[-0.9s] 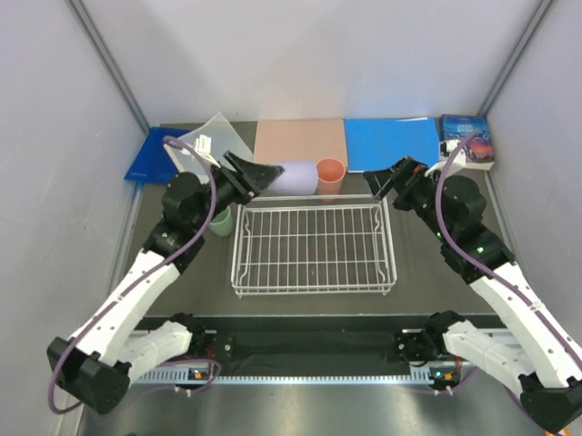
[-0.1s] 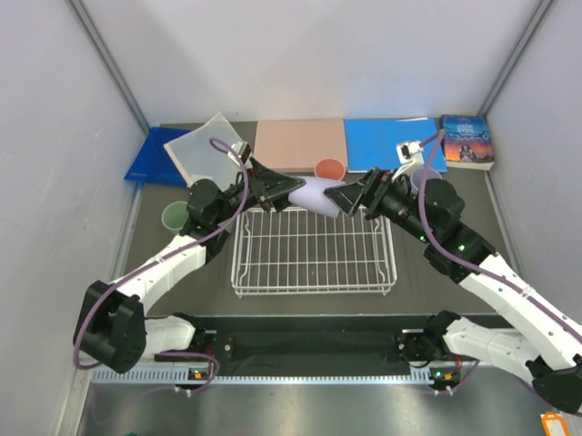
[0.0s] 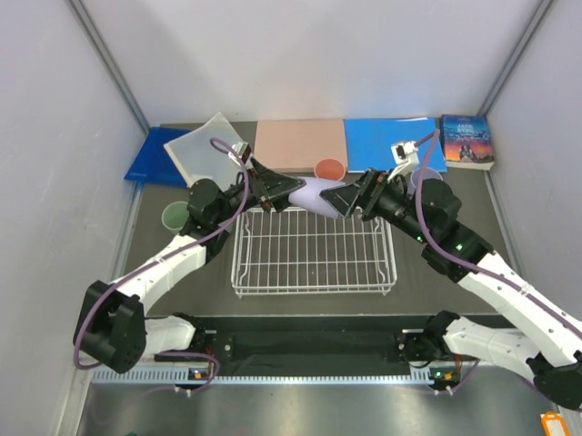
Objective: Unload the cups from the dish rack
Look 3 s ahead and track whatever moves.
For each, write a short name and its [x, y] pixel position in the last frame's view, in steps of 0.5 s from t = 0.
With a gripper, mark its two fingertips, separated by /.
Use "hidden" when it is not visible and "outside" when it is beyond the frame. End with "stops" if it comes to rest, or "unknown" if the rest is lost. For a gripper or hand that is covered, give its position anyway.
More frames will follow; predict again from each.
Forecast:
lavender plastic cup: [317, 196] [316, 188] hidden [428, 174] [425, 179] [423, 185] [425, 187]
robot's left gripper: [306, 190]/[304, 181] [305, 188]/[304, 176] [273, 213]/[291, 195] [262, 219]/[283, 201] [262, 220]/[284, 203] [262, 220]/[285, 204] [257, 219]/[282, 207]
robot's right gripper: [322, 191]/[341, 189] [324, 185]/[325, 185] [425, 138]/[426, 139] [424, 156]/[425, 157] [416, 164]/[416, 165] [408, 162]/[415, 165] [386, 128]/[418, 138]

